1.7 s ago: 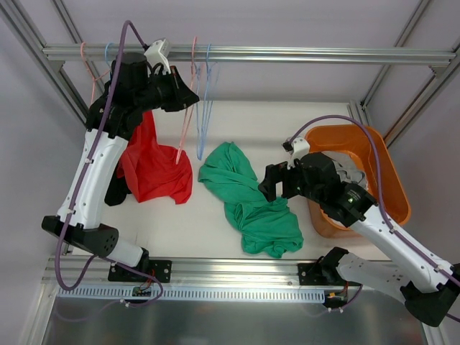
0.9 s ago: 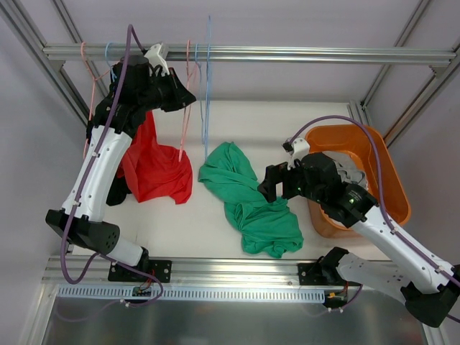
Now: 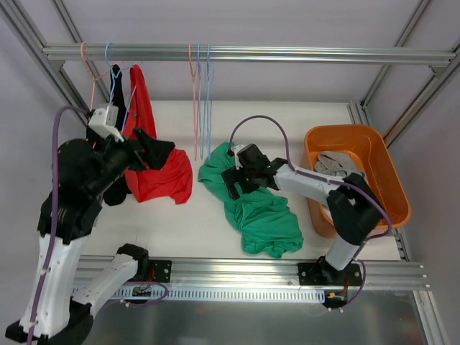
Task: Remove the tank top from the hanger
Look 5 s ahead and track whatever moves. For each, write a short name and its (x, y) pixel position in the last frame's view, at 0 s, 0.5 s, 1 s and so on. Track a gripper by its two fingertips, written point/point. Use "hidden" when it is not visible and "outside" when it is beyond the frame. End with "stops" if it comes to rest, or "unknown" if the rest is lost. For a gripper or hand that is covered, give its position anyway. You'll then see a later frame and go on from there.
green tank top: (250, 203) (254, 194) (277, 173) (350, 138) (344, 180) (342, 185) stops
blue wire hanger: (119, 105) (119, 105) (119, 105) (119, 105) (119, 105) (119, 105) (119, 105) (119, 105) (119, 105) (123, 104) (133, 112)
robot's left gripper: (148, 140)/(173, 142) (127, 180)/(155, 182) (125, 188)/(152, 187) (125, 188)/(152, 187) (127, 188)/(154, 188) (128, 188)/(155, 188) (125, 180)/(153, 180) (101, 115)/(137, 110) (97, 104)/(123, 100) (120, 103)/(121, 102) (129, 91)/(130, 91)
robot's right gripper: (231, 195)/(250, 185) (243, 194)/(243, 194) (280, 129)/(281, 129) (389, 91)/(391, 91) (379, 134)/(380, 134) (349, 180)/(350, 180) (341, 168)/(366, 179) (338, 150)/(365, 159) (302, 158)/(321, 157) (298, 160)/(316, 156) (297, 159)/(315, 155)

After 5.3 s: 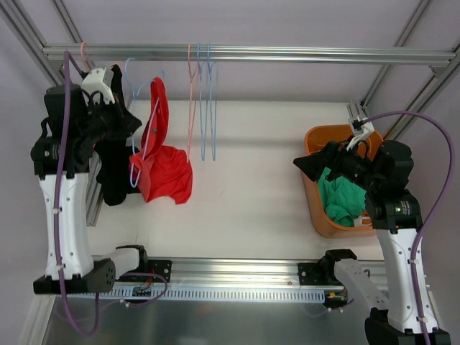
red tank top: (161, 157) (167, 182) (178, 201) (180, 201) (185, 201) (191, 201) (197, 180) (211, 168) (216, 184) stops
blue wire hanger: (142, 121) (167, 191) (183, 230) (184, 230) (184, 225) (185, 221) (192, 184) (207, 149) (210, 169) (208, 174) (209, 173)
robot's left gripper: (141, 121)/(141, 121) (169, 198)/(169, 198) (184, 235)/(184, 235) (184, 236)/(184, 236) (184, 233)/(184, 233) (185, 229)/(185, 229) (190, 189)/(190, 190) (218, 152)/(218, 153) (209, 175)/(209, 176) (213, 175)/(214, 175) (214, 175)/(214, 175)
robot's right gripper: (295, 160)/(311, 154) (267, 186)/(277, 176) (230, 213)/(239, 203) (224, 194)/(228, 190) (238, 183)/(238, 183) (273, 164)/(273, 164) (311, 142)/(311, 142) (290, 159)/(295, 156) (265, 162)/(272, 156) (257, 155)/(268, 148) (260, 145)/(260, 145)

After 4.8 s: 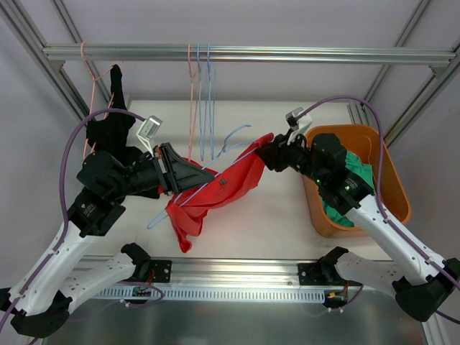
red tank top: (216, 186) (216, 183) (221, 180) (235, 185) (224, 200) (221, 207) stops
blue wire hanger: (208, 173) (213, 172) (240, 148) (296, 72) (231, 66) (168, 133) (160, 150) (160, 109) (178, 99) (183, 103) (188, 103)
robot's left gripper: (214, 175)/(214, 175) (217, 179)/(217, 179) (226, 170)/(226, 170) (270, 129)/(270, 129) (243, 111)/(243, 111) (143, 146)/(144, 146) (177, 160)/(178, 160) (170, 97)/(170, 97) (186, 93)/(186, 93) (181, 112)/(193, 100) (142, 152)/(164, 147)
robot's right gripper: (256, 150)/(261, 147) (277, 137)/(277, 137) (302, 130)/(302, 130) (311, 145)/(311, 145) (278, 173)/(278, 173) (245, 199)/(261, 186) (246, 192)/(265, 181) (246, 191)/(265, 179) (248, 189)/(267, 176) (237, 198)/(255, 185) (222, 210)/(239, 195)

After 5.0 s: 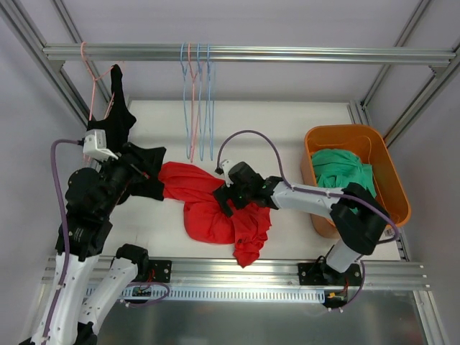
red tank top: (221, 208) (243, 196) (265, 183) (311, 146) (350, 163) (347, 175) (344, 177) (346, 175) stops
robot's left gripper: (142, 152)/(164, 147) (134, 177)/(160, 176) (119, 181)/(146, 176) (114, 182)/(142, 176) (118, 181)/(146, 177) (120, 181)/(147, 177) (119, 181)/(147, 177) (95, 149)/(127, 142) (60, 98)/(96, 85) (95, 105)/(108, 101) (102, 96)/(103, 96)
robot's right gripper: (222, 210)/(239, 195) (235, 201)/(235, 200) (264, 166)/(265, 166) (343, 107)/(344, 107) (415, 129)/(416, 129) (366, 145)/(367, 145) (337, 173)/(338, 173) (342, 138)/(366, 153) (309, 144)/(330, 148) (282, 163)/(298, 158) (279, 165)/(294, 159)

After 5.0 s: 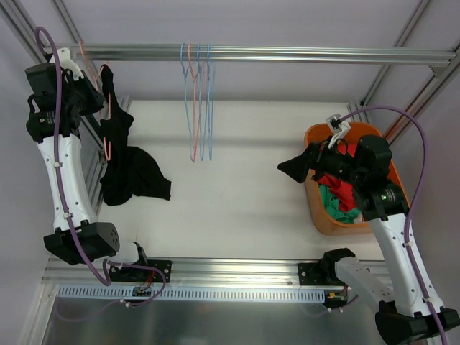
black tank top: (127, 155) (130, 155) (143, 165) (162, 192) (172, 218) (174, 214) (213, 192) (229, 192) (245, 216) (242, 224) (241, 225)
pink wire hanger: (102, 101) (106, 99) (134, 143) (171, 200) (183, 227) (180, 225) (186, 188) (272, 109) (216, 64) (145, 138) (155, 134)
robot's left gripper: (102, 96)/(103, 96) (107, 91)/(107, 91) (131, 132)/(132, 132) (169, 195)/(169, 196) (182, 228)/(183, 228) (182, 227)/(182, 227) (183, 198)/(183, 198) (218, 133)/(217, 133) (230, 92)/(230, 92) (127, 143)/(127, 143) (166, 142)/(166, 142)
robot's right gripper: (279, 165)/(294, 159) (278, 166)/(294, 159) (278, 168)/(292, 159) (269, 186)/(280, 174) (230, 215)/(237, 203) (229, 195)/(229, 195) (282, 139)/(282, 139) (298, 150)/(298, 150) (286, 176)/(286, 176) (254, 201)/(273, 190) (256, 191)/(276, 181)

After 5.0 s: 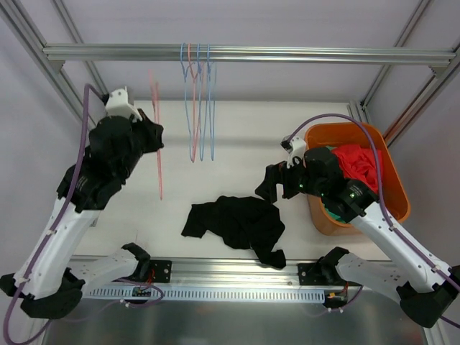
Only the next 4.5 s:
black tank top: (241, 225) (241, 225) (241, 225) (241, 225) (241, 225) (251, 211) (313, 144) (357, 159) (349, 172) (350, 172)
pink wire hanger: (157, 133) (165, 94) (172, 99) (177, 103) stops
robot's left gripper: (162, 127)/(162, 127) (170, 84)/(170, 84) (179, 99)/(180, 99) (141, 135)/(167, 130) (129, 176)/(156, 173) (127, 182)/(155, 180) (127, 183)/(155, 180) (130, 183)/(157, 181) (125, 183)/(153, 180) (116, 178)/(143, 170)
robot's right gripper: (256, 190)/(276, 180) (259, 189)/(279, 178) (257, 191)/(277, 179) (240, 210)/(258, 197) (241, 215)/(247, 210) (258, 189)/(258, 188) (334, 120)/(334, 120) (373, 134)/(373, 134) (339, 169)/(340, 169) (352, 128)/(378, 142)

